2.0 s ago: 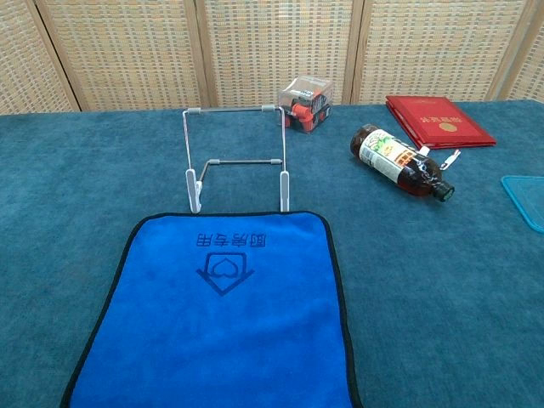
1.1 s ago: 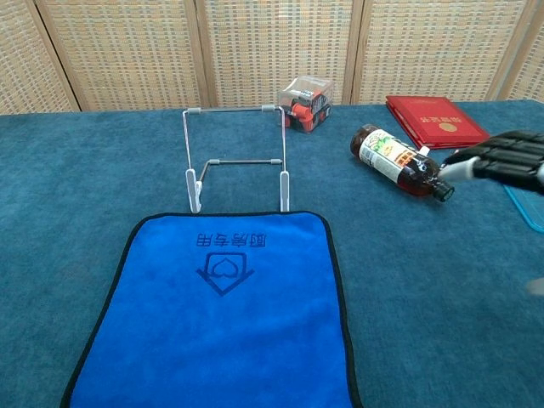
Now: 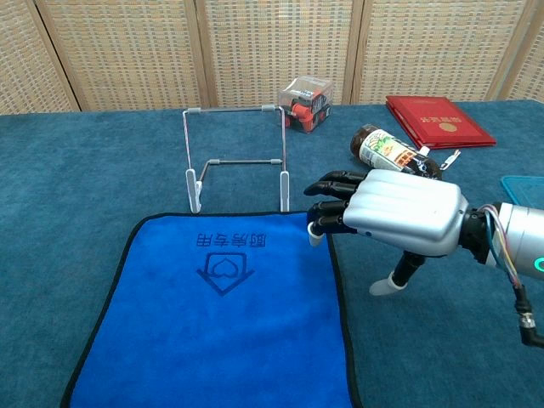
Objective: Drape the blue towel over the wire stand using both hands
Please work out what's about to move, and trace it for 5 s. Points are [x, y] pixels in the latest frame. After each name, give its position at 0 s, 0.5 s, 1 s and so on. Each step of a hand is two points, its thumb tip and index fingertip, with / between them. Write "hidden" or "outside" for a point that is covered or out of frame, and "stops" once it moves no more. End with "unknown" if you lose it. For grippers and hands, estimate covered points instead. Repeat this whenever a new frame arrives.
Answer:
left robot hand: outside outside outside outside outside outside outside outside outside [11, 252]/[63, 209] [39, 265]/[84, 231]
right robot hand: [371, 291]/[315, 245] [366, 296]/[313, 252] [348, 294]/[298, 249] [336, 293]/[288, 248] [313, 273]/[285, 247] [315, 279]/[297, 259] [308, 283]/[295, 268] [302, 274]/[298, 261] [300, 271]/[298, 259] [297, 270]/[295, 256] [298, 268]/[295, 255]

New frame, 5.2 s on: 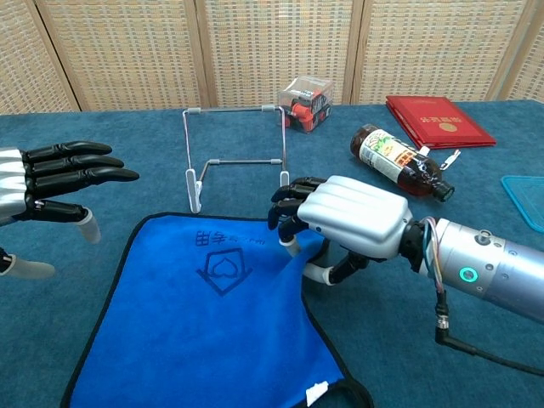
blue towel: [210, 316] [210, 315] [210, 314] [210, 314] [210, 314] [212, 314] [217, 312] [218, 311] [216, 303] [213, 257] [216, 187]
left robot hand: [53, 271]/[95, 241] [74, 285]/[117, 257] [100, 300]/[141, 271] [115, 306]/[154, 280] [123, 308]/[162, 286] [132, 303]/[159, 286] [144, 293]/[164, 283] [142, 289]/[144, 284] [128, 271]/[123, 265] [121, 210]/[115, 200] [133, 136]/[127, 123]
right robot hand: [298, 268]/[296, 254] [300, 263]/[298, 249] [300, 262]/[298, 249] [299, 262]/[297, 249] [298, 262]/[296, 248] [302, 258]/[300, 245] [303, 258]/[302, 245] [306, 255]/[303, 242] [304, 241]/[300, 227] [289, 192]/[286, 176] [278, 122]/[278, 103]

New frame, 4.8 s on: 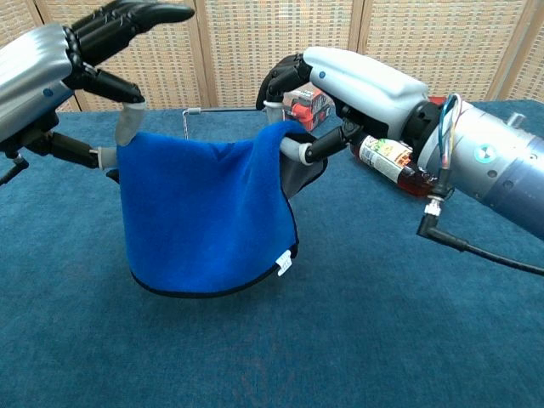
blue towel: [212, 207] [222, 158] [224, 122] [231, 104] [236, 92] [235, 72] [233, 41] [229, 59] [229, 90] [229, 113] [234, 129]
left robot hand: [127, 156]/[122, 144] [142, 105]/[136, 91] [149, 65]/[141, 49] [151, 51]/[140, 37] [157, 38]/[146, 26] [167, 8]/[158, 0] [159, 0]/[152, 0] [158, 0]/[151, 0] [153, 37]/[142, 24] [149, 64]/[140, 53] [158, 86]/[148, 75]
right robot hand: [277, 144]/[276, 125] [279, 89]/[280, 70] [279, 53]/[283, 32] [298, 45]/[301, 26] [307, 41]/[311, 23] [303, 31]/[309, 13] [301, 3]/[305, 0] [308, 32]/[313, 14] [309, 65]/[312, 50] [308, 91]/[311, 76] [312, 105]/[314, 90]

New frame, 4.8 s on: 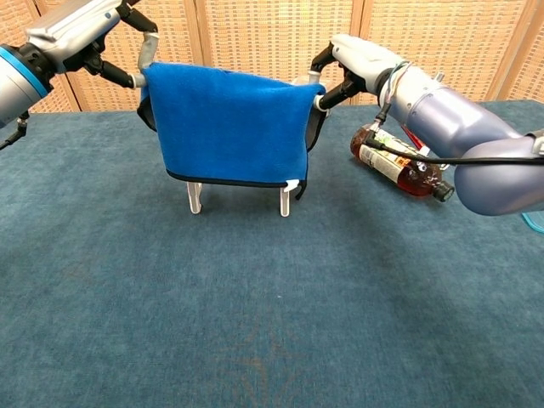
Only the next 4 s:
blue towel: [231, 124] [238, 136] [239, 141] [240, 147] [240, 150] stops
left robot hand: [154, 81]/[144, 69] [163, 94]/[154, 83] [167, 102]/[157, 91] [170, 110]/[159, 99] [168, 115]/[160, 103] [164, 120]/[186, 53] [141, 121]/[172, 33] [97, 102]/[123, 13] outside
right robot hand: [310, 102]/[313, 87] [314, 110]/[317, 95] [312, 117]/[314, 101] [310, 122]/[311, 104] [308, 126]/[302, 96] [306, 133]/[297, 82] [310, 134]/[301, 68] [348, 120]/[330, 40] [445, 102]/[445, 10]

